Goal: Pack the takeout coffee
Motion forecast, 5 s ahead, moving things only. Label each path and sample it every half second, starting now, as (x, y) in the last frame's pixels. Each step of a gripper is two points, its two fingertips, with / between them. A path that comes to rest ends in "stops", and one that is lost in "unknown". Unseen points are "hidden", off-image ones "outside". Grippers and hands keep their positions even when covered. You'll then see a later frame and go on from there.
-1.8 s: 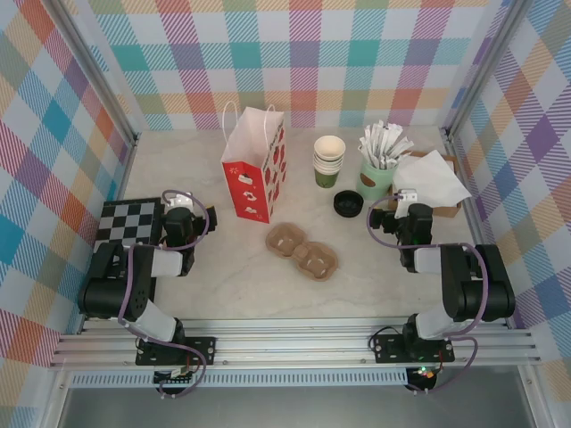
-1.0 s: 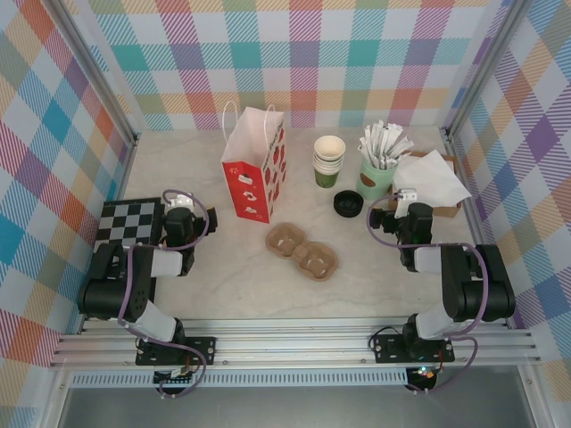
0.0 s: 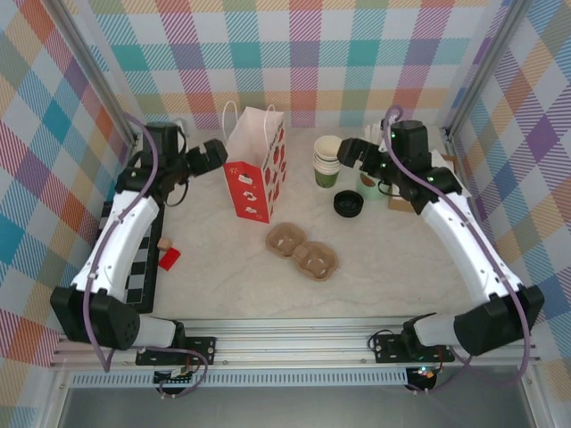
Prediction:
green paper cup: (328, 154) (328, 154) (326, 154) (324, 154) (322, 155) (325, 145) (337, 123) (344, 200) (335, 218) (318, 218) (301, 221)
brown cardboard cup carrier: (302, 251) (302, 251) (302, 251) (302, 251) (302, 251) (302, 251) (302, 251) (302, 251) (302, 251) (275, 250) (246, 248)
robot's left gripper: (191, 163)/(221, 151) (192, 202)/(219, 188) (189, 204)/(216, 188) (187, 205)/(213, 189) (184, 206)/(211, 189) (184, 206)/(211, 189) (188, 212)/(215, 195) (227, 266)/(252, 255) (250, 251)/(277, 241) (241, 252)/(267, 249) (187, 257)/(215, 248)
robot's right gripper: (344, 149)/(373, 159) (320, 154)/(338, 166) (330, 149)/(340, 160) (334, 155)/(336, 158) (334, 156)/(335, 156) (338, 148)/(338, 149) (352, 129)/(353, 130) (361, 201)/(362, 201) (352, 215)/(352, 216) (342, 211)/(342, 211) (316, 214)/(317, 214)

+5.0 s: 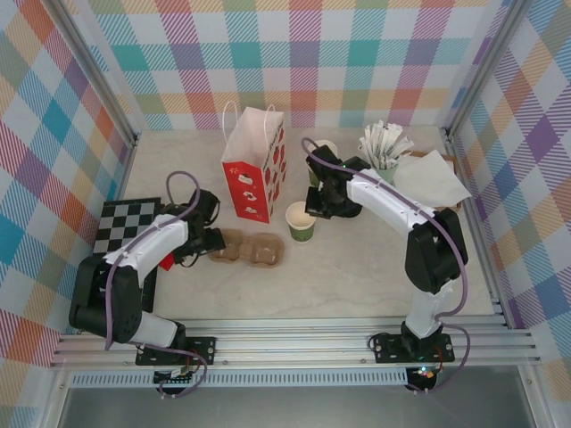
black cup lid: (348, 202) (348, 202) (348, 202) (348, 202) (348, 202) (345, 200) (329, 192) (313, 187) (302, 193) (301, 193) (302, 188)
robot's left gripper: (186, 256)/(214, 248) (183, 241)/(214, 226) (221, 228)/(250, 215) (226, 229)/(254, 215) (224, 232)/(253, 218) (224, 233)/(252, 220) (239, 213)/(268, 208) (282, 187)/(300, 194) (287, 192)/(296, 196) (290, 194)/(290, 194) (293, 189)/(293, 189)
robot's right gripper: (316, 214)/(317, 214) (309, 215)/(317, 217) (355, 197)/(371, 213) (352, 205)/(360, 218) (353, 208)/(355, 213) (357, 209)/(359, 212) (347, 195)/(349, 195) (320, 181)/(322, 179) (310, 188)/(312, 186) (302, 189)/(316, 184) (307, 187)/(313, 186)

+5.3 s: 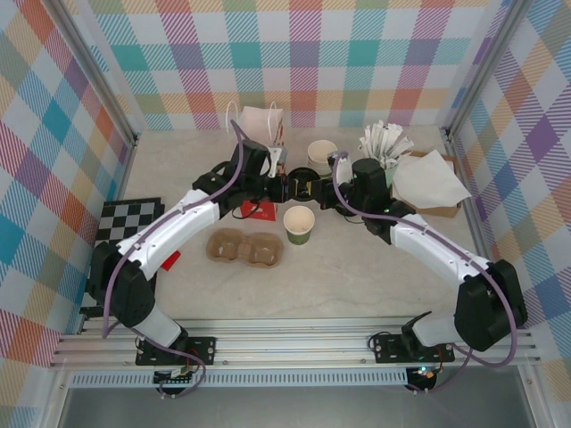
black cup lid: (303, 185) (298, 175) (290, 189) (286, 192) (284, 194) (283, 196) (279, 208) (285, 216) (296, 218) stops
robot's left gripper: (290, 188)/(295, 188) (243, 170)/(263, 168) (257, 186)/(270, 185) (266, 191)/(275, 189) (272, 196)/(277, 194) (274, 195)/(274, 195) (259, 203)/(259, 203) (271, 223)/(271, 223) (288, 214)/(288, 214) stops
robot's right gripper: (309, 184)/(312, 183) (305, 168)/(307, 163) (291, 184)/(291, 182) (285, 189)/(285, 188) (283, 190)/(282, 188) (283, 189)/(282, 187) (310, 184)/(331, 147) (323, 202)/(343, 214) (316, 213)/(328, 221) (316, 217)/(324, 223) (315, 218)/(321, 223)

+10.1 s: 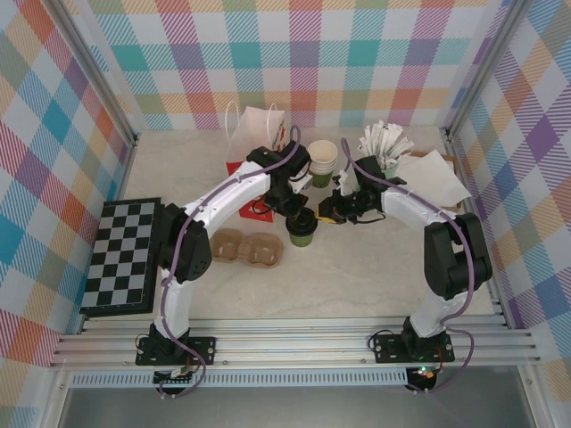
robot's right gripper: (315, 217)/(317, 218) (314, 221)/(318, 223) (315, 209)/(322, 215) (308, 217)/(315, 224) (309, 220)/(314, 225) (313, 206)/(322, 214) (311, 223)/(319, 230) (307, 227)/(314, 233) (308, 229)/(312, 233) (312, 221)/(318, 228) (303, 227)/(308, 234)

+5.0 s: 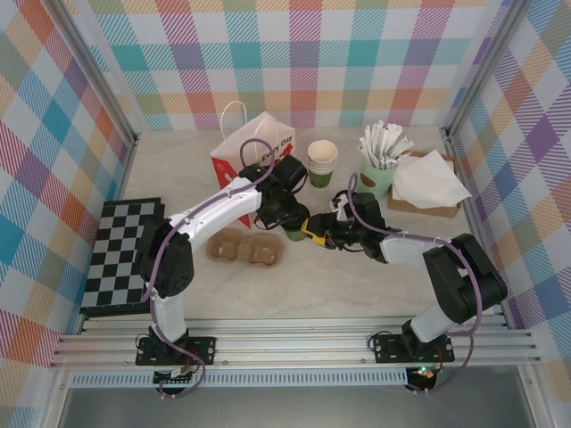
robot's left gripper: (284, 219)/(284, 219) (284, 218)/(284, 218) (281, 218)/(281, 218) (286, 216)/(286, 216) (291, 217)/(291, 217) (291, 217)/(293, 217) (292, 209)/(297, 209) (258, 199)/(291, 193) (233, 206)/(265, 193) (234, 210)/(266, 198) (234, 212)/(266, 199)
robot's right gripper: (303, 227)/(308, 234) (301, 226)/(306, 233) (298, 227)/(302, 234) (309, 217)/(321, 228) (308, 218)/(324, 234) (305, 219)/(319, 234) (306, 219)/(321, 234) (303, 215)/(326, 225) (300, 214)/(325, 214) (292, 217)/(317, 212) (291, 222)/(317, 216)

